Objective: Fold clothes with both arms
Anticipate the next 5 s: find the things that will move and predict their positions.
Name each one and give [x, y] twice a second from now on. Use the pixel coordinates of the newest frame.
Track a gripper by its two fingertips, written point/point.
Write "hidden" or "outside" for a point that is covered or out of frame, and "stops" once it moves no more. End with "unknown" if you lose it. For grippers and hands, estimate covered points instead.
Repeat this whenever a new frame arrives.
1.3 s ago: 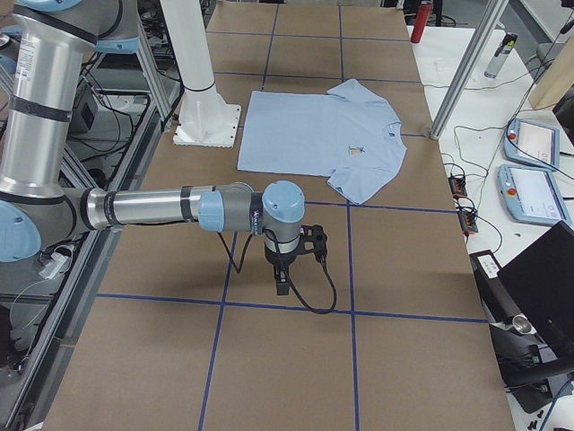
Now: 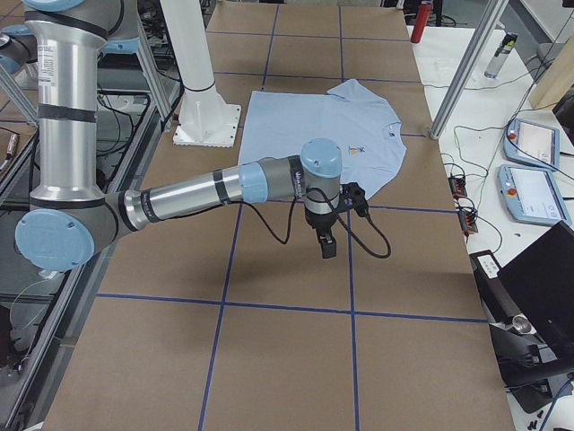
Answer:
robot's right gripper: [315, 230]/[325, 257] [338, 211]/[352, 236] [345, 197]/[358, 222] [359, 182]/[366, 204] [358, 182]/[363, 199] [355, 194]/[357, 204] [358, 198]/[360, 207] [360, 201]/[361, 203] [366, 186]/[366, 187] [361, 157]/[361, 157] [363, 149]/[363, 149]

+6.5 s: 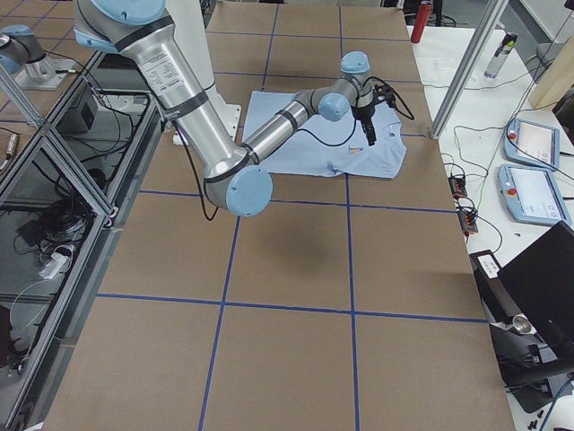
robot's left gripper: outside [345, 19]/[343, 25] [351, 57]/[352, 61] [354, 69]/[356, 73] [354, 75]/[355, 79] [351, 78]/[353, 82] [350, 81]/[350, 84] [350, 82]/[351, 83] [352, 83]/[352, 83] [346, 95]/[346, 95] [346, 100]/[346, 100]
robot's right gripper: [364, 128]/[371, 145] [358, 152]/[367, 172] [356, 162]/[366, 182] [356, 164]/[365, 184] [354, 166]/[364, 186] stops

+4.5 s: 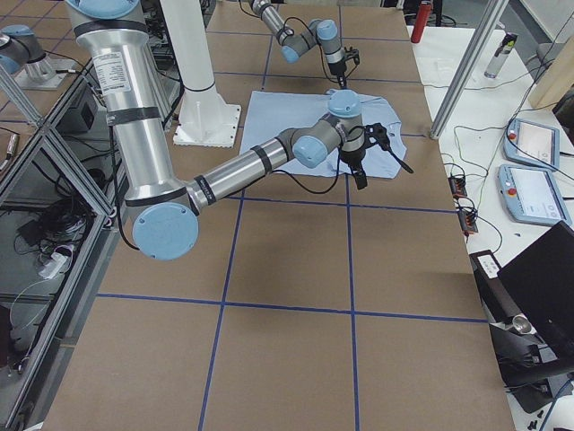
robot's left gripper: [346, 95]/[346, 95] [346, 100]/[346, 100] [349, 105]/[349, 105] [350, 106]/[350, 106] [348, 102]/[349, 108] [338, 85]/[338, 94] [315, 75]/[317, 81] [286, 78]/[290, 82] [265, 86]/[270, 90] [258, 88]/[262, 92] [254, 90]/[257, 95]
robot's right gripper: [352, 167]/[361, 187] [351, 166]/[360, 186] [351, 167]/[360, 188] [350, 167]/[359, 188] [350, 167]/[359, 188] [338, 152]/[342, 173] [303, 134]/[299, 153] [272, 135]/[264, 154] [263, 138]/[255, 156] stops

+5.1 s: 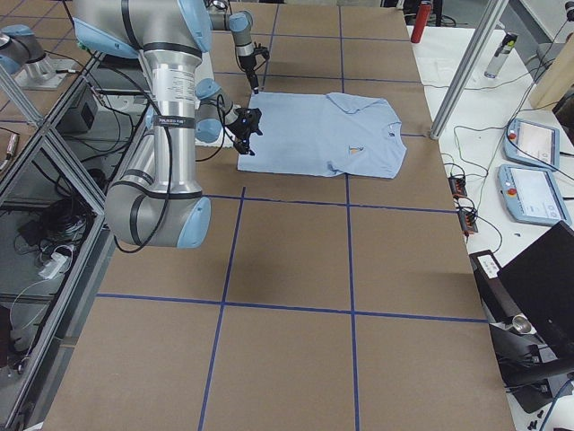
robot's right gripper: [261, 136]/[254, 155] [260, 136]/[253, 154] [259, 136]/[252, 155] [253, 142]/[245, 158] [249, 151]/[242, 165] [249, 155]/[243, 166] [248, 159]/[244, 167] [247, 161]/[244, 167] [248, 160]/[244, 168] [247, 161]/[241, 173] [247, 163]/[241, 173]

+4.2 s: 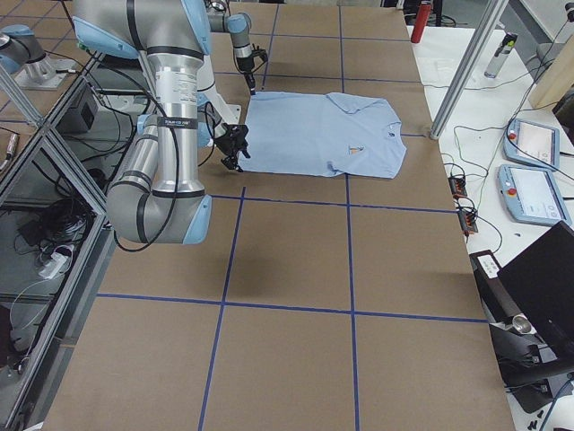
light blue t-shirt: [321, 135] [321, 135] [321, 135] [321, 135] [321, 134] [321, 134] [320, 131] [318, 126] [317, 122] [324, 125] [328, 127]
robot's left gripper: [253, 96]/[253, 96] [253, 96]/[253, 96] [253, 96]/[253, 96] [253, 96]/[253, 96] [253, 96]/[253, 97] [253, 96]/[253, 96] [246, 71]/[246, 71] [247, 44]/[247, 44] [269, 37]/[269, 37] [299, 52]/[299, 52] [325, 55]/[325, 55]
robot's right gripper: [248, 159]/[242, 171] [247, 161]/[241, 173] [246, 163]/[241, 173] [244, 164]/[240, 172] [243, 166]/[240, 170] [243, 165]/[243, 165] [242, 141]/[242, 142] [244, 114]/[244, 114] [270, 103]/[270, 104] [311, 118]/[311, 118] [332, 132]/[332, 132]

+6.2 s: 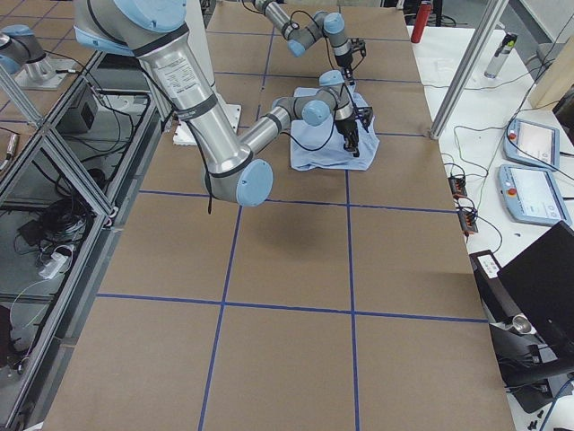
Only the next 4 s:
robot's left gripper: [352, 85]/[352, 85] [353, 86]/[353, 86] [354, 88]/[354, 88] [354, 87]/[354, 90] [341, 77]/[342, 87] [312, 77]/[312, 84] [300, 87]/[300, 91] [297, 90]/[297, 94] [296, 91]/[296, 94]

